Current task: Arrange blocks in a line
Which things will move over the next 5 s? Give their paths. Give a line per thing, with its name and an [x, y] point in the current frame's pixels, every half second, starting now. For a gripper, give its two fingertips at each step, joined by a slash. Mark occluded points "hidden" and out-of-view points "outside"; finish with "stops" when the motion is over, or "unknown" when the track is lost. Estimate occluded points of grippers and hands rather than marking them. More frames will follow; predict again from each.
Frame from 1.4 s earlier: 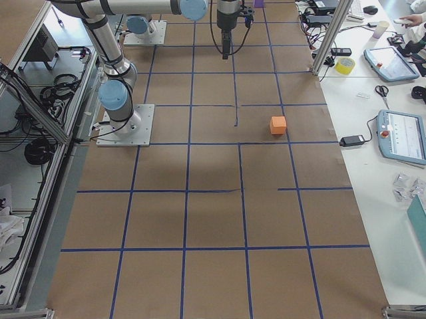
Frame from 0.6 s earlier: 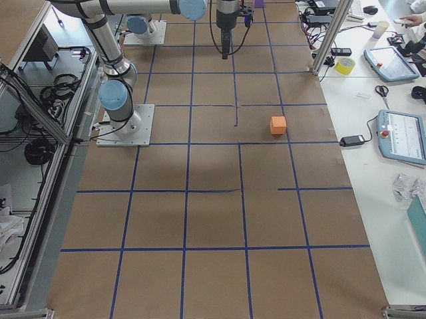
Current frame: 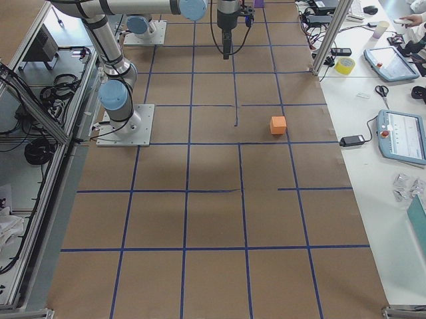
robot's right gripper: [225, 46]/[226, 59] [224, 48]/[225, 61] [224, 48]/[225, 61] [226, 52]/[227, 66] [245, 76]/[247, 90] [263, 91]/[268, 105] [272, 102]/[276, 116] [278, 113]/[283, 126] [280, 112]/[285, 126] [281, 115]/[285, 129] [279, 118]/[283, 132]

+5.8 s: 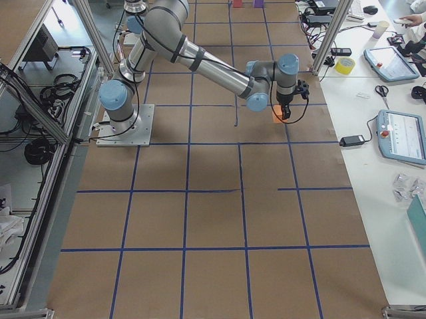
orange block: [280, 114] [271, 81] [263, 71] [255, 64] stops
robot's left gripper: outside outside outside outside outside outside outside [248, 0]/[249, 8] [258, 27]/[259, 36] [258, 46]/[259, 56] [258, 53]/[258, 63]
robot's right gripper: [282, 110]/[284, 119] [274, 77]/[275, 86] [264, 63]/[264, 71] [257, 61]/[257, 68] [256, 60]/[257, 68] [258, 55]/[258, 67] [263, 49]/[263, 61] [262, 48]/[263, 61] [248, 45]/[251, 59] [233, 40]/[235, 54] [223, 43]/[225, 56]

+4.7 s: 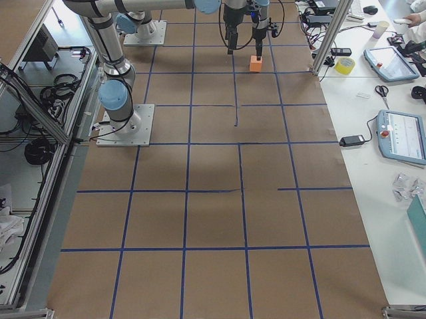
orange block: [256, 64] [256, 64] [257, 62] [258, 60] [260, 48] [265, 21] hidden hidden hidden hidden hidden
robot's left gripper: [258, 50]/[259, 60] [257, 55]/[257, 65] [256, 57]/[256, 67] [257, 60]/[257, 66] [261, 47]/[262, 53] [264, 18]/[266, 24] outside/[260, 2] outside outside outside outside
robot's right gripper: [228, 41]/[230, 54] [221, 46]/[223, 58] [220, 46]/[222, 59] stops

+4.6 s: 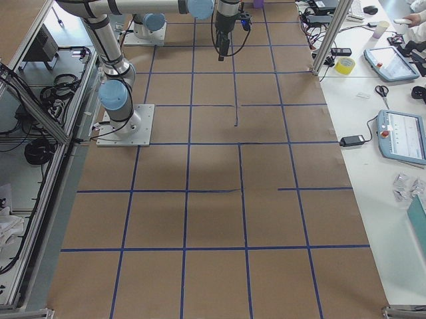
robot's left gripper: outside outside outside/[249, 2] outside/[249, 4] outside/[249, 4] [248, 1]/[249, 4] [247, 2]/[248, 6] outside/[248, 5] outside/[249, 3] outside/[249, 2] outside

